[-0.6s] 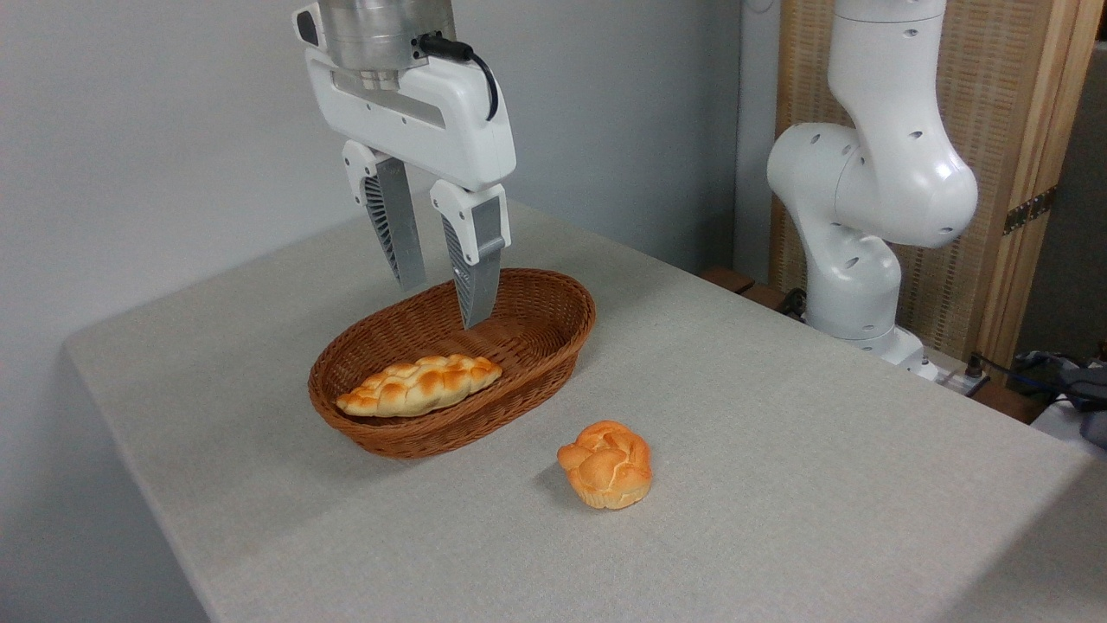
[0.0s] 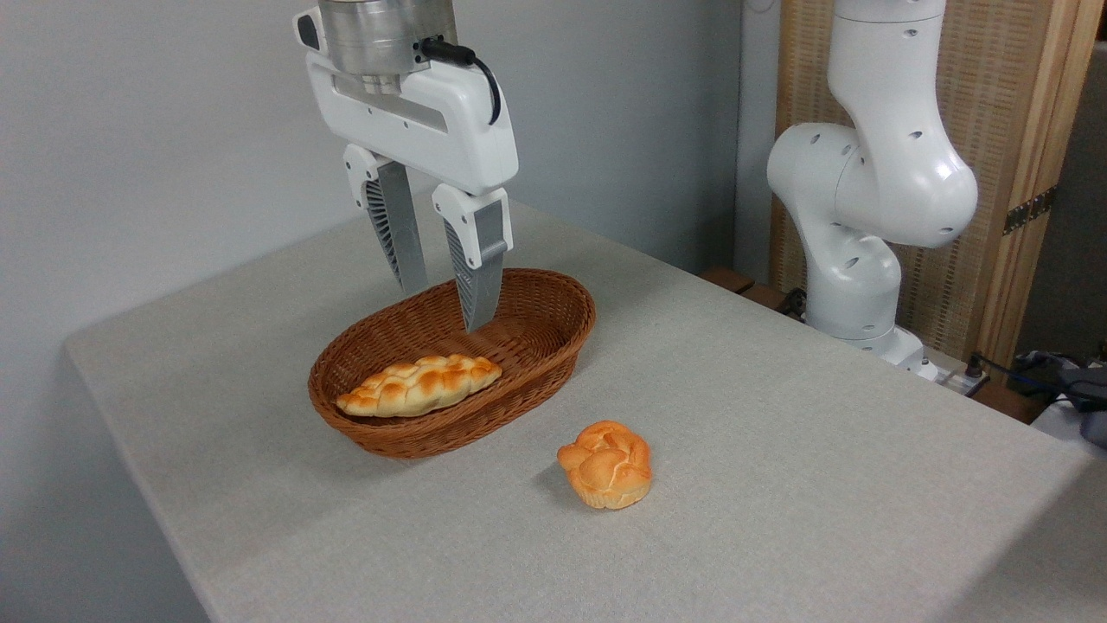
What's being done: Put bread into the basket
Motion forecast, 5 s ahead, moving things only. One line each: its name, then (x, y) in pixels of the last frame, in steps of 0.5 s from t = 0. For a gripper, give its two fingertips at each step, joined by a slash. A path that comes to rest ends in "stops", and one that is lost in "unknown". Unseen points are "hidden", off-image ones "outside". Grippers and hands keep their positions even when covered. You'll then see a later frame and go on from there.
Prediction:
round knotted bread roll: (607, 466) (607, 466) (607, 466) (607, 466) (609, 466) (605, 459) (602, 453) (531, 372) (472, 296) (476, 306) (475, 319)
white gripper with gray fingers: (413, 289)/(477, 327) (488, 348)/(544, 389) (562, 407)/(611, 452) (579, 434)/(624, 476) (593, 450)/(635, 486) (592, 444)/(627, 474) (590, 438)/(619, 462) (524, 356)/(548, 376) (465, 289)/(486, 303) (469, 299)/(490, 313) (430, 286)/(468, 312)

